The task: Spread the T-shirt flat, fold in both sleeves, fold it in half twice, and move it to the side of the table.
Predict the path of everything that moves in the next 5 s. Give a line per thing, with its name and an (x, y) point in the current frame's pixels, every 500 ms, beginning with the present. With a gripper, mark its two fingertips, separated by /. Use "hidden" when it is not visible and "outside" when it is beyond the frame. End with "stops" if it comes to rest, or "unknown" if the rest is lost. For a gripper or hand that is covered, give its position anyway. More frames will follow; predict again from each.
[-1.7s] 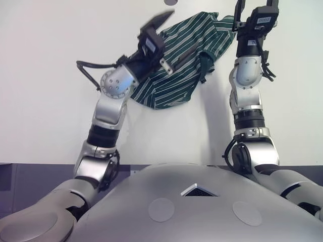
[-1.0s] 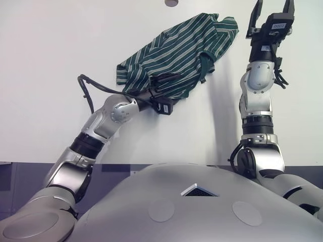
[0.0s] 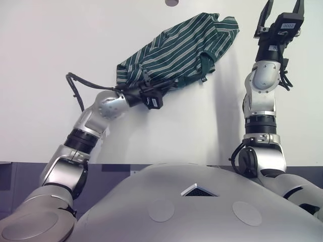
green striped T-shirt: (176, 55) (174, 62) (171, 68) (169, 67) (165, 39) (161, 91) (169, 85) (177, 80) (183, 75) stops
left gripper: (177, 81)/(177, 84) (170, 94)/(170, 96) (163, 107)/(163, 109) (153, 98)/(154, 100) (130, 0)/(133, 0) (163, 81)/(163, 83) (153, 53)/(157, 57) (143, 26)/(152, 32) (125, 3)/(138, 9) (101, 20)/(111, 23) (94, 30)/(102, 33)
right gripper: (272, 0)/(301, 0) (254, 26)/(275, 23) (237, 51)/(248, 46) (223, 60)/(227, 54) (226, 0)/(229, 0) (182, 94)/(182, 91) (203, 60)/(211, 58) (224, 27)/(239, 26) (237, 4)/(255, 2) (222, 17)/(232, 9) (223, 27)/(233, 19)

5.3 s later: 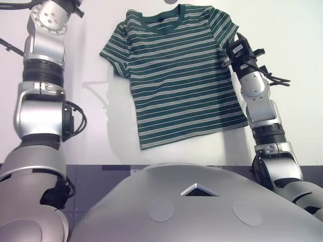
green striped T-shirt: (181, 75) (181, 75) (181, 75) (181, 75) (184, 75) (185, 76) (184, 75) (182, 75) (174, 73) (169, 72) (169, 72)
left gripper: (68, 0)/(88, 0) (101, 40)/(106, 50) (108, 51)/(108, 60) (110, 48)/(112, 51) (146, 44)/(148, 47) (150, 30)/(160, 37) (142, 22)/(154, 29) (140, 22)/(145, 26) (130, 22)/(133, 24) (124, 9)/(134, 9) (126, 0)/(141, 1)
right gripper: (227, 40)/(238, 33) (235, 27)/(246, 21) (236, 19)/(248, 14) (235, 16)/(247, 11) (236, 13)/(248, 8) (245, 13)/(256, 10) (246, 15)/(257, 13) (239, 17)/(250, 15) (225, 31)/(236, 29) (218, 32)/(224, 22) (214, 35)/(215, 23)

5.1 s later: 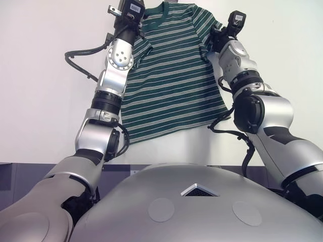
green striped T-shirt: (169, 72) (169, 72) (167, 72) (167, 72) (169, 72) (173, 72) (177, 72) (179, 71) (180, 70) (179, 70) (178, 85)
left gripper: (127, 0)/(142, 2) (127, 0)/(143, 2) (129, 0)/(144, 2) (130, 0)/(145, 4) (131, 14)/(143, 22) (128, 50)/(136, 62) (126, 86)/(130, 101) (137, 109)/(137, 123) (145, 110)/(144, 121) (145, 116)/(145, 119) (138, 136)/(137, 139)
right gripper: (213, 38)/(213, 27) (218, 31)/(219, 28) (187, 24)/(189, 22) (168, 20)/(174, 16) (177, 25)/(188, 18) (205, 61)/(216, 52) (234, 97)/(243, 86) (241, 118)/(247, 107) (235, 114)/(238, 105) (231, 103)/(231, 100) (235, 117)/(235, 114)

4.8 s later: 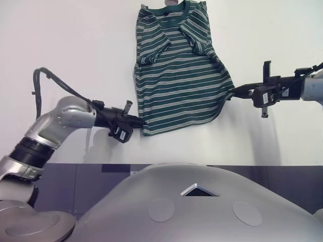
green striped T-shirt: (178, 71) (177, 106) (179, 72) (176, 70) (173, 68) (172, 76) (198, 80) (197, 81) (195, 83) (190, 97) (186, 102)
left gripper: (146, 122)/(145, 125) (127, 157)/(126, 160) (126, 52)/(125, 57) (97, 32)/(109, 35) (68, 12)/(93, 13) (63, 0)/(97, 0) (113, 15)/(141, 19) (158, 78)/(152, 93) (173, 86)/(169, 96) (164, 108)/(162, 114) (158, 106)/(157, 111)
right gripper: (229, 93)/(229, 91) (245, 152)/(244, 149) (245, 54)/(245, 51) (208, 66)/(208, 62) (170, 77)/(171, 72) (159, 94)/(158, 88) (220, 97)/(216, 86) (238, 125)/(241, 108) (216, 121)/(215, 106) (221, 137)/(220, 129) (223, 127)/(223, 122)

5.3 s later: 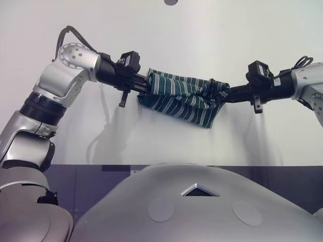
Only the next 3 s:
green striped T-shirt: (184, 97) (187, 83) (177, 68) (115, 50) (77, 40) stops
left gripper: (157, 83)/(156, 90) (134, 37)/(146, 40) (110, 3)/(131, 5) (84, 21)/(100, 27) (68, 10)/(93, 13) (102, 0)/(135, 0) (137, 0)/(170, 0)
right gripper: (222, 98)/(222, 92) (241, 79)/(241, 69) (256, 58)/(259, 47) (255, 31)/(266, 29) (265, 10)/(283, 14) (264, 2)/(290, 3) (235, 0)/(265, 0)

